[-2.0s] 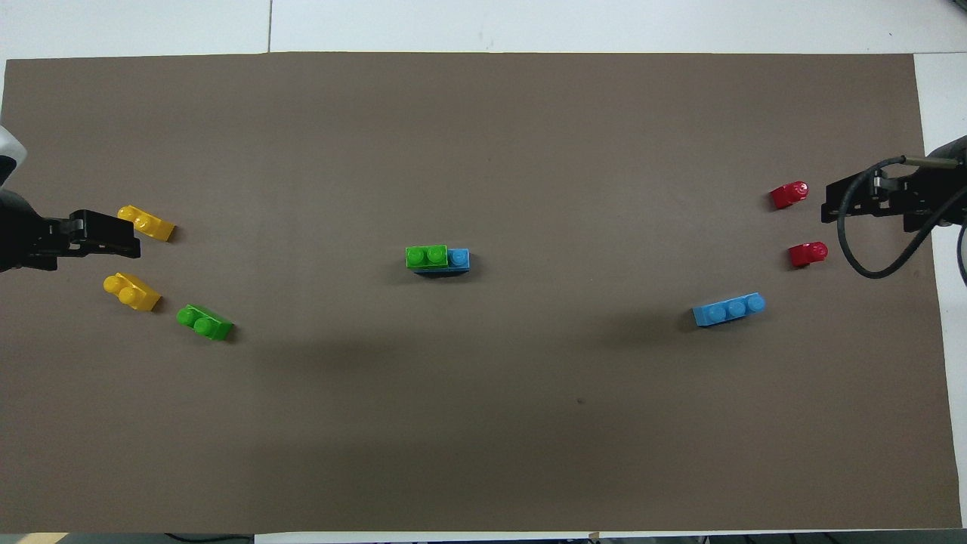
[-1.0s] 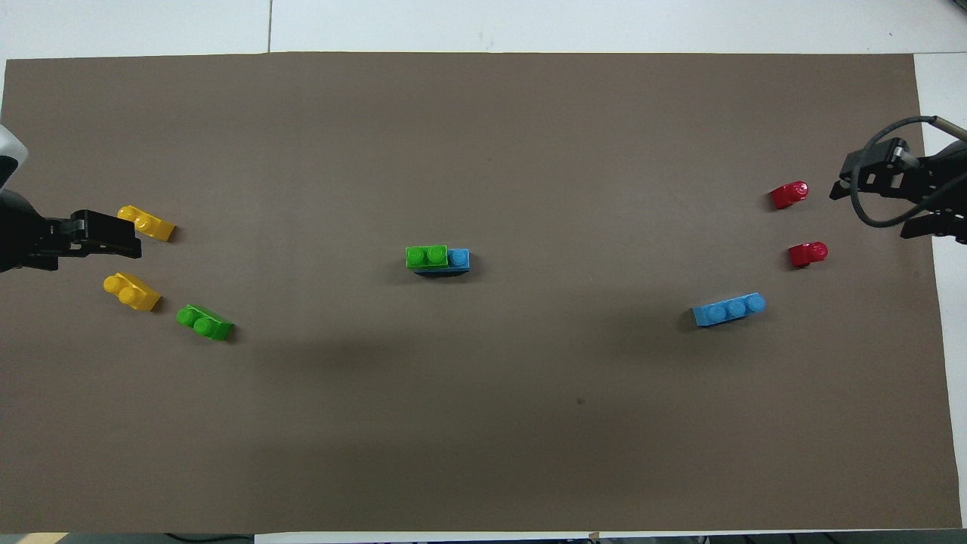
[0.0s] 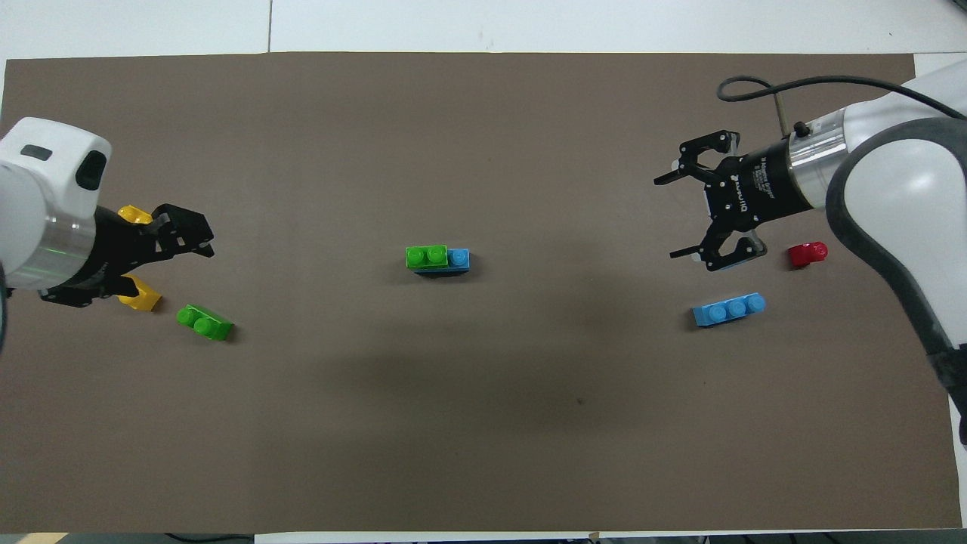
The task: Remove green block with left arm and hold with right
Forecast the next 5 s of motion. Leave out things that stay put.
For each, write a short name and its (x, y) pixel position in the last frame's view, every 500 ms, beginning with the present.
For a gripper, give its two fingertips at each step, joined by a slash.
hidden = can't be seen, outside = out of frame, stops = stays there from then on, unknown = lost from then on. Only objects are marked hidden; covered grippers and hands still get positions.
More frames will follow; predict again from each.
robot's left gripper: (195, 251)/(124, 285) (292, 226)/(253, 291) (361, 237)/(351, 305) (385, 233)/(387, 293) (392, 227)/(401, 284) (403, 227)/(413, 281) (407, 226)/(418, 280) (407, 226)/(418, 279) (407, 226)/(418, 279) (407, 225)/(419, 278) (410, 227)/(420, 271)
robot's right gripper: (678, 252)/(662, 186) (597, 249)/(592, 185) (531, 286)/(526, 228) (499, 296)/(496, 241) (474, 298)/(474, 244) (464, 287)/(466, 236) (456, 282)/(459, 229) (459, 279)/(462, 227) (457, 271)/(459, 234) (455, 261)/(457, 242) (450, 262)/(452, 243)

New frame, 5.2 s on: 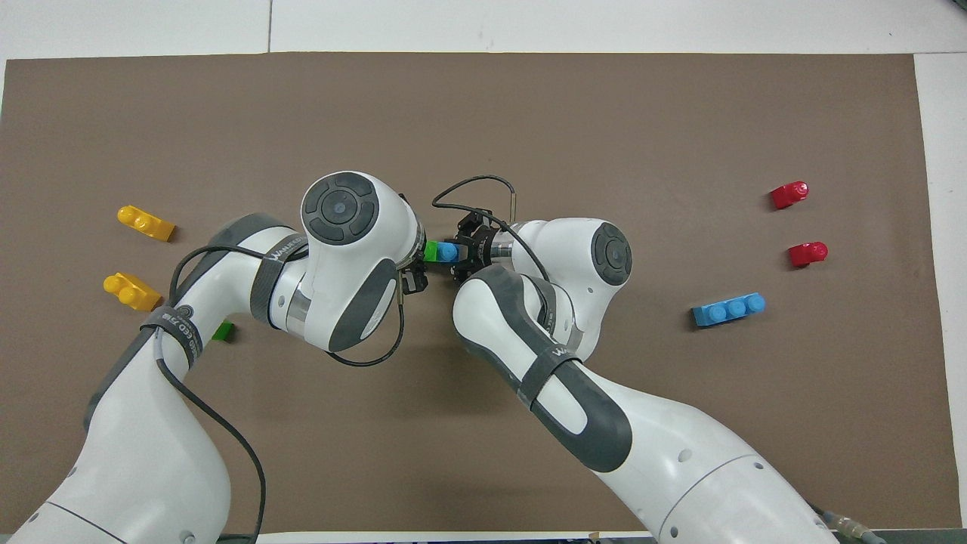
green block: (420, 249) (416, 247) (379, 239) (302, 242) (231, 248) (208, 251) (218, 252) stops
long blue block: (431, 252) (428, 251) (455, 240) (587, 179) (694, 189) (708, 211) (704, 221) stops
robot's left gripper: (412, 233)/(420, 268) (410, 237)/(413, 259) (371, 231)/(374, 255) (297, 228)/(291, 250) (230, 233)/(220, 254) (205, 235)/(195, 254) (219, 239)/(209, 256) (220, 239)/(209, 256) (223, 222)/(193, 266) (193, 200)/(157, 248) (155, 195)/(89, 223)
robot's right gripper: (448, 262)/(450, 244) (447, 261)/(448, 242) (459, 255)/(460, 236) (600, 189)/(597, 168) (707, 197)/(704, 178) (719, 218)/(715, 199) (716, 227)/(712, 209) (716, 227)/(712, 208) (718, 219)/(708, 176) (761, 200)/(736, 152) (831, 198)/(772, 166)

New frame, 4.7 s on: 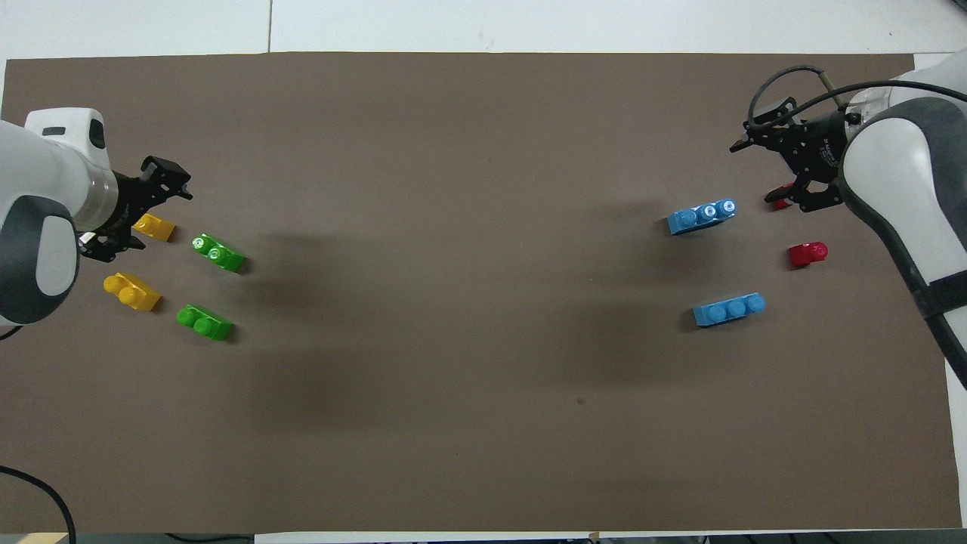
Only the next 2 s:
robot's left gripper: (180, 193)/(135, 238) (141, 207)/(68, 230) (115, 238)/(32, 249) stops
robot's right gripper: (770, 193)/(736, 149) (863, 211)/(796, 189) (911, 249)/(834, 239) (943, 223)/(860, 229) (942, 218)/(859, 223)

